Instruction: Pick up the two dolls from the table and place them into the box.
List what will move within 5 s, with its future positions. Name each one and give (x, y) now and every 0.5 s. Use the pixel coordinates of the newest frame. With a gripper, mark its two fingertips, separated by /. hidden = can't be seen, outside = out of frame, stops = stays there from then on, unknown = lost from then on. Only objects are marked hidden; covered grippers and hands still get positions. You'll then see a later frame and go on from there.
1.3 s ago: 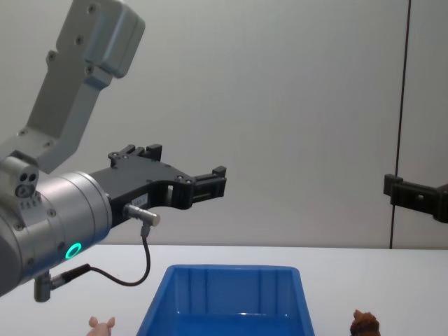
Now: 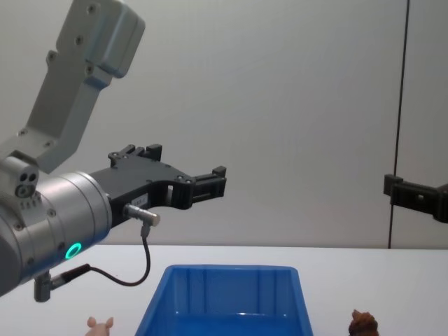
blue toy: hidden hidden hidden hidden hidden hidden hidden hidden (416, 299) (369, 272) (292, 284)
robot's right gripper: (385, 187)/(447, 175) (385, 187)/(447, 175) (392, 204)/outside (411, 261)/outside (417, 315)/outside outside outside outside (400, 288)/(413, 284) (359, 256)/(367, 252) (273, 278)/(279, 275)

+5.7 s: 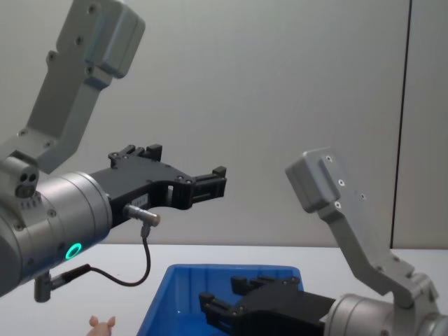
brown lion figurine: hidden hidden (365, 329) (365, 329) (365, 329) (365, 329) (361, 329) (344, 330) (350, 298) (333, 246) (288, 264)
robot's right gripper: (206, 304)/(230, 290) (227, 292)/(278, 270) (290, 271)/(349, 254) (347, 289)/(413, 273) (358, 332)/(427, 314) outside outside outside outside/(357, 332) (326, 267)/(345, 262) (275, 270)/(295, 263)

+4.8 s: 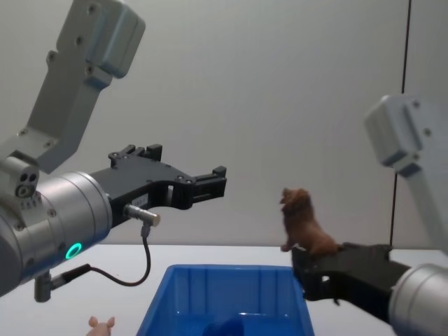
blue toy: (225, 332) (225, 331) (214, 313) stops
brown lion figurine: (307, 226) (253, 332) hidden hidden hidden hidden hidden hidden hidden hidden hidden
robot's left gripper: (156, 151)/(216, 172) (156, 151)/(216, 172) (156, 151)/(216, 172) (156, 151)/(216, 172) (156, 151)/(216, 172) (147, 156)/(207, 175) (109, 182)/(171, 195) (73, 229)/(136, 238) (59, 286)/(122, 294) (57, 326)/(119, 333) outside
robot's right gripper: (294, 259)/(313, 253) (240, 295)/(277, 280) (229, 296)/(290, 272) (292, 269)/(355, 251) (364, 271)/(432, 258) (393, 275)/outside (402, 275)/outside (404, 275)/outside stops

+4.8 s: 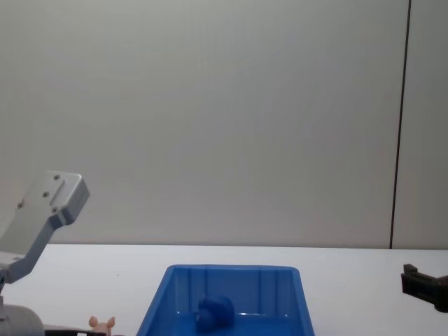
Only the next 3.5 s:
pink pig figurine: (100, 332) (100, 330) (100, 327) (114, 298) (131, 261) (172, 265) (219, 314) (244, 328)
robot's left gripper: (54, 334)/outside outside (78, 330)/(101, 335) (93, 290)/(113, 294) (117, 245)/(137, 250) (160, 210)/(178, 216) (201, 186)/(240, 198) (226, 175)/(277, 191)

